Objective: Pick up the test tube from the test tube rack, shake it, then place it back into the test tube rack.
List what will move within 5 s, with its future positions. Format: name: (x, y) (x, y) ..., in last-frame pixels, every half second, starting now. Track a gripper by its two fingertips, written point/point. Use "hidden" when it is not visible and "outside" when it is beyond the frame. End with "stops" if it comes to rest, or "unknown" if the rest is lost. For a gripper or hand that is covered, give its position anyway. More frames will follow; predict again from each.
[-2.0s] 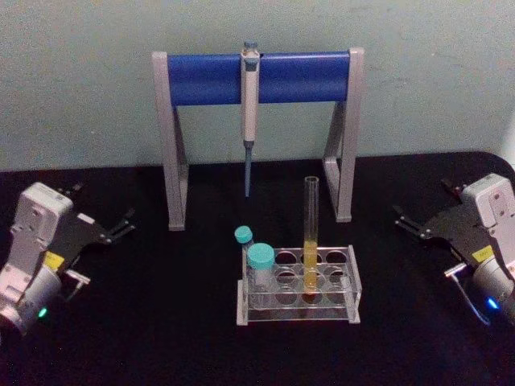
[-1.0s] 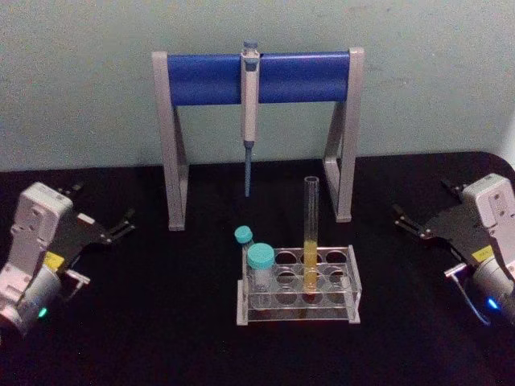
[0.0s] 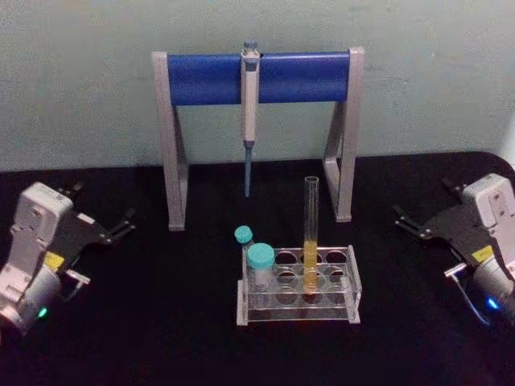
glass test tube with yellow liquid: (311, 236) (311, 236) (311, 236) (311, 236) (311, 236) (311, 236) (311, 236) (311, 236) (312, 236) (313, 235) (316, 224)
robot's right gripper: (400, 206)/(445, 181) (400, 206)/(445, 181) (389, 217)/(433, 192) (356, 234)/(394, 209) (325, 233)/(357, 206) (300, 228)/(330, 201) (288, 222)/(316, 196) (289, 222)/(316, 196) (294, 216)/(310, 201) (301, 212)/(307, 205) (300, 208)/(307, 201)

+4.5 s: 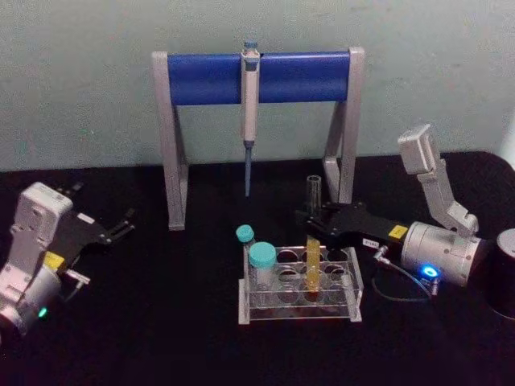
glass test tube with yellow liquid: (313, 235) (317, 223) (320, 211) (316, 191) (322, 182) (345, 194) (310, 207) (318, 190) (326, 173) (344, 186) (315, 203)
robot's right gripper: (301, 212)/(307, 205) (301, 207)/(308, 200) (308, 195)/(315, 187) (310, 160)/(318, 152) (307, 152)/(315, 144) (334, 173)/(342, 164) (300, 183)/(307, 174) (305, 150)/(313, 143) (314, 149)/(323, 141) (337, 160)/(346, 153) (303, 189)/(310, 180)

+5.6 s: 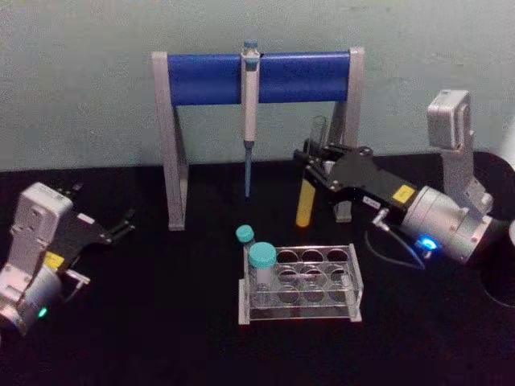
glass test tube with yellow liquid: (311, 172) (321, 180) (332, 188) (343, 196) (320, 182) (311, 172) (320, 169) (320, 169) (320, 169) (320, 175) (322, 193)
robot's right gripper: (302, 149)/(310, 141) (313, 144)/(321, 137) (325, 145)/(334, 138) (331, 174)/(339, 166) (292, 169)/(300, 160) (306, 148)/(314, 140) (309, 147)/(318, 139) (309, 147)/(318, 139) (309, 147)/(317, 140) (309, 147)/(318, 139) (311, 174)/(319, 166)

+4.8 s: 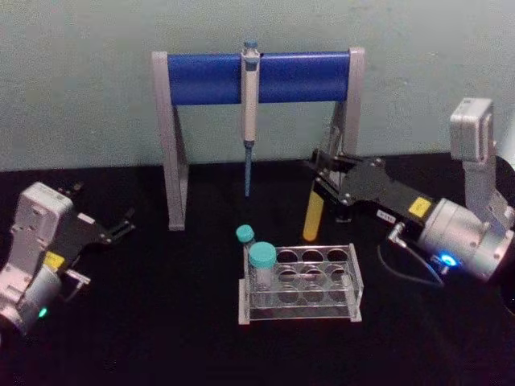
glass test tube with yellow liquid: (320, 184) (324, 205) (323, 211) (319, 220) (317, 231) (314, 238) (312, 237) (309, 237) stops
robot's right gripper: (309, 162)/(317, 154) (314, 183)/(322, 175) (311, 188)/(320, 180) (308, 199)/(316, 191) (306, 212)/(314, 204) (304, 221)/(312, 213) (305, 221)/(313, 213) (298, 226)/(317, 207) (292, 233)/(324, 201) (296, 233)/(328, 200) (366, 211)/(409, 186)

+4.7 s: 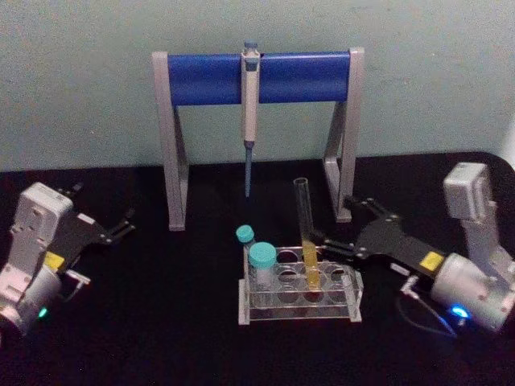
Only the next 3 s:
robot's right gripper: (313, 231)/(347, 198) (387, 212)/(434, 192) (381, 238)/(427, 222) (370, 251)/(413, 234) stops

